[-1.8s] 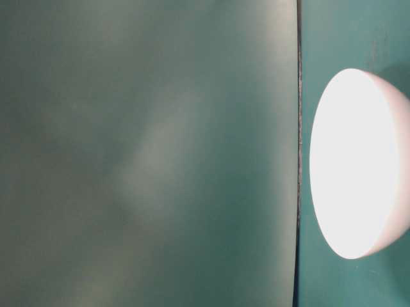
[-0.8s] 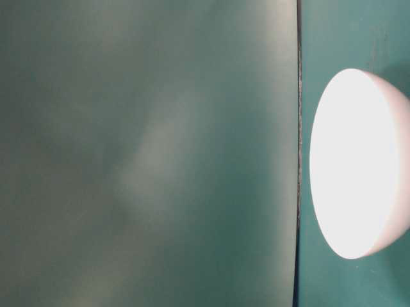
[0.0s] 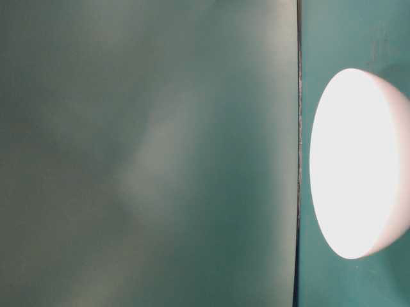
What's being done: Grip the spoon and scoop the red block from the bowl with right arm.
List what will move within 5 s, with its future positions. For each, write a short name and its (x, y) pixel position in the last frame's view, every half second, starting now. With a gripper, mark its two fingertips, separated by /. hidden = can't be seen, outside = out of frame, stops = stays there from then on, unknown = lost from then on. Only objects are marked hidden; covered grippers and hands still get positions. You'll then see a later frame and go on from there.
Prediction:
red plastic spoon: hidden hidden hidden hidden hidden (396, 24) (296, 56) (287, 86) (306, 113) (331, 93) (346, 116)
robot's right gripper: outside outside outside outside outside outside outside (180, 22)/(204, 33) (232, 86)/(250, 82) (277, 79)/(277, 75) (303, 108)/(299, 102)

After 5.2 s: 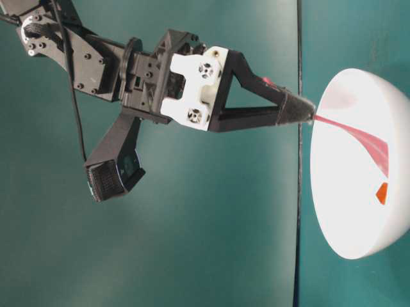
red plastic spoon: (351, 131) (345, 153) (345, 153) (350, 137) (349, 143) (347, 156) (346, 157) (347, 141) (348, 125) (251, 135) (149, 132)
small red block: (386, 194) (372, 213) (370, 220) (374, 210) (370, 214) (363, 223) (359, 219) (358, 198) (358, 177) (254, 188) (150, 178)
white bowl: (363, 164) (363, 165) (360, 174) (362, 166) (362, 167) (361, 170) (360, 171) (361, 168) (361, 164) stops
robot's right gripper: (304, 122)/(300, 115) (299, 139)/(294, 130) (305, 144)/(300, 133) (302, 115)/(298, 108) (315, 105)/(309, 99) (329, 121)/(321, 113) (314, 142)/(308, 132) (342, 106)/(332, 100) (326, 76)/(318, 74) (235, 99)/(239, 97) (79, 67)/(106, 73)

